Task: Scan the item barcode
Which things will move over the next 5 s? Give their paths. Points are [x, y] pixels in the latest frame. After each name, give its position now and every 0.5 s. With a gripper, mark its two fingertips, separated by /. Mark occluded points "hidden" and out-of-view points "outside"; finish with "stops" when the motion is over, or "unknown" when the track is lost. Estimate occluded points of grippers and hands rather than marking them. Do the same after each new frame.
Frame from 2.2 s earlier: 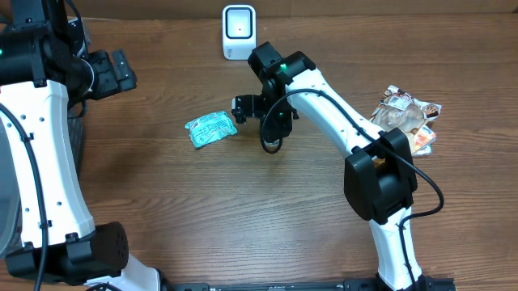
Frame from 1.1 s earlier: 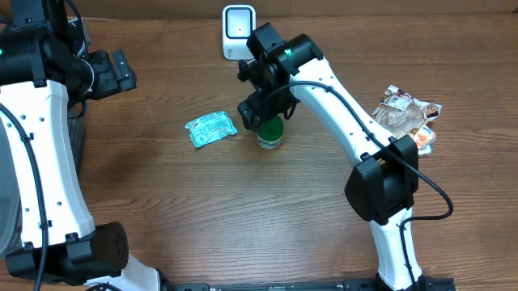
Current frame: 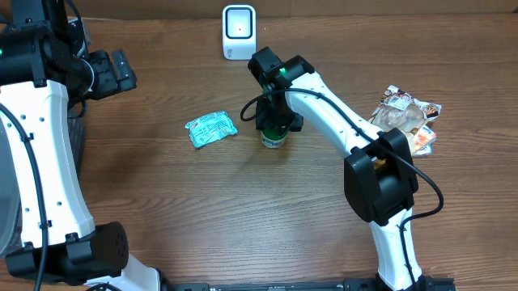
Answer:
green-lidded jar: [274, 131] [246, 120] [260, 92] [273, 63] [278, 53] hidden [241, 2] [243, 3] [245, 4] [246, 5] hidden
robot's right gripper: [265, 129]/[286, 128] [233, 113]/[245, 104] [272, 64]/[275, 60] [287, 54]/[286, 52] [258, 53]/[275, 47] [234, 6]/outside [238, 7]/outside [242, 16]/outside [243, 19]/[249, 1] [256, 25]/[274, 6] [328, 86]/[349, 79]

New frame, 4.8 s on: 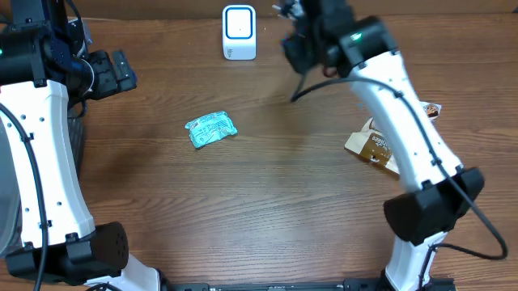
teal packet: [210, 129] [210, 129] [210, 129] [210, 129] [210, 129] [210, 129] [210, 129] [208, 128] [208, 128] [231, 83] [253, 57]
robot's right gripper: [299, 62]/[321, 49] [351, 94]/[372, 92] [354, 106]/[388, 104] [350, 75]/[387, 79] [271, 66]/[297, 67] [223, 114]/[243, 111] [217, 125]/[232, 124] [211, 123]/[223, 124] [218, 125]/[218, 125] [248, 82]/[248, 82] [273, 54]/[273, 54]

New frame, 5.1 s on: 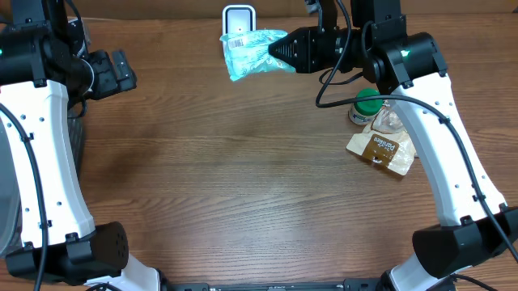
teal packet: [257, 53] [239, 1] hidden [252, 7] [253, 6] [253, 5] hidden [279, 141] [380, 112] [376, 130] [342, 132]
robot's right gripper: [276, 52]/[276, 52] outside outside outside [252, 4]/[252, 4] [252, 2]/[252, 2] [248, 32]/[248, 32] [294, 129]/[294, 129] [397, 107]/[397, 107] [384, 113]/[411, 118] [374, 82]/[407, 84]

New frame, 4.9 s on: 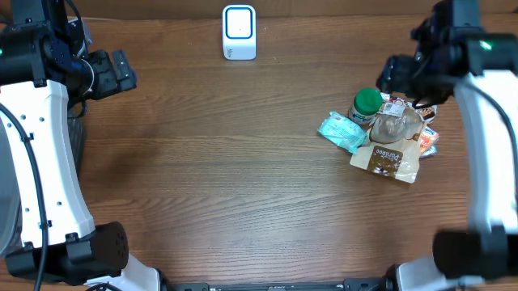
robot's left gripper: [84, 94]/[132, 78] [84, 94]/[132, 78] [84, 94]/[132, 78] [84, 94]/[132, 78] [84, 94]/[132, 78] [84, 94]/[132, 78] [84, 94]/[132, 78] [84, 94]/[132, 78] [86, 94]/[134, 78] [110, 116]/[168, 110] [120, 127]/[174, 127]
robot's right gripper: [378, 86]/[409, 91] [385, 126]/[439, 113] [401, 147]/[459, 135] [400, 90]/[460, 84] [369, 134]/[417, 123] [357, 164]/[400, 152] [350, 171]/[390, 160] stops

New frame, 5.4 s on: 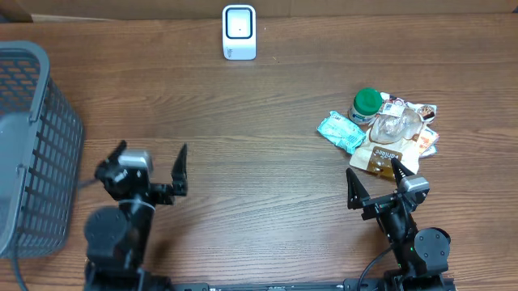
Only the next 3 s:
robot's left gripper: [129, 143]/[179, 147] [138, 164]/[185, 169] [142, 167]/[187, 173] stops

